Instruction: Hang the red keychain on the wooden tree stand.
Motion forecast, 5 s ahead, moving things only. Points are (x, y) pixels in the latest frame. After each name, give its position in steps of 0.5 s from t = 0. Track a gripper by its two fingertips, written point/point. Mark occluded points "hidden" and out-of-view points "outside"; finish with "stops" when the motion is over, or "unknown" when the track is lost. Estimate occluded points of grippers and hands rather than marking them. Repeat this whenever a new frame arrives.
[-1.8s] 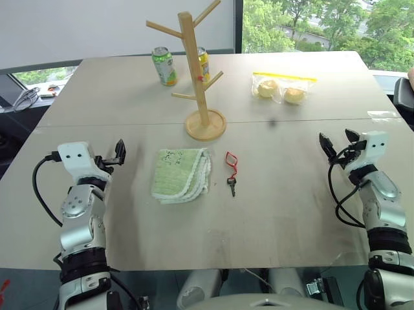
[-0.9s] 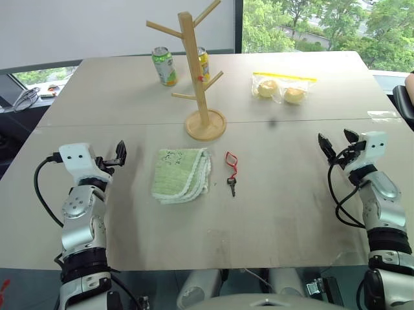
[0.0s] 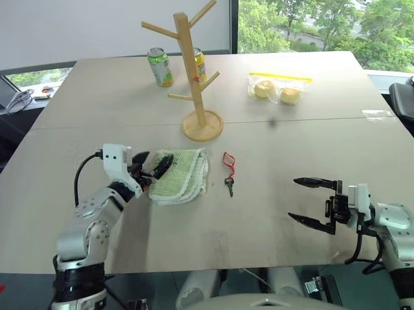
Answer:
folded green cloth: (182, 175) (182, 175) (182, 175) (173, 171) (127, 153) (82, 135) (29, 165) (19, 193) (19, 203) (19, 203) (16, 207)
left gripper: (149, 151)/(173, 154) (155, 161)/(175, 160) (161, 170)/(176, 166) (161, 171)/(170, 166) (118, 154)/(124, 150) (75, 138)/(79, 134) (18, 163)/(19, 157) (1, 174)/(18, 159) (58, 174)/(86, 166) (155, 172)/(184, 186) (154, 189)/(182, 206)
right gripper: (288, 213)/(293, 180) (286, 213)/(292, 181) (284, 213)/(290, 181) (283, 212)/(289, 180) (283, 210)/(290, 178) (283, 207)/(290, 176) (282, 203)/(289, 172) (281, 201)/(289, 170) (273, 187)/(286, 162) (261, 164)/(281, 147) (247, 170)/(266, 151)

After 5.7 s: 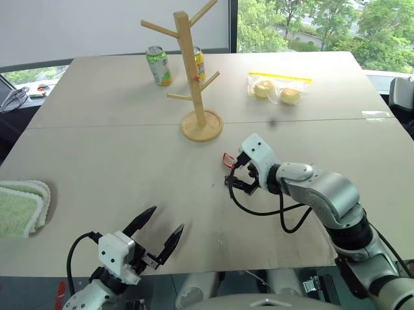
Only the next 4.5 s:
red keychain with key: (232, 173) (230, 173) (228, 174) (227, 148) (217, 84) (199, 83) (194, 86) (195, 86) (193, 95) (188, 96)
left gripper: (157, 206)/(184, 223) (156, 204)/(184, 221) (156, 203)/(184, 219) (155, 181)/(186, 197) (158, 122)/(194, 132) (157, 116)/(194, 121) (155, 116)/(191, 120) (153, 113)/(190, 117) (147, 109)/(184, 110) (120, 136)/(153, 130)
right gripper: (225, 179)/(239, 159) (226, 176)/(234, 164) (227, 172)/(231, 166) (226, 144)/(229, 141) (217, 85)/(220, 80) (202, 82)/(205, 78) (197, 87)/(201, 82) (194, 84)/(197, 80) (201, 83)/(221, 69) (263, 117)/(288, 108)

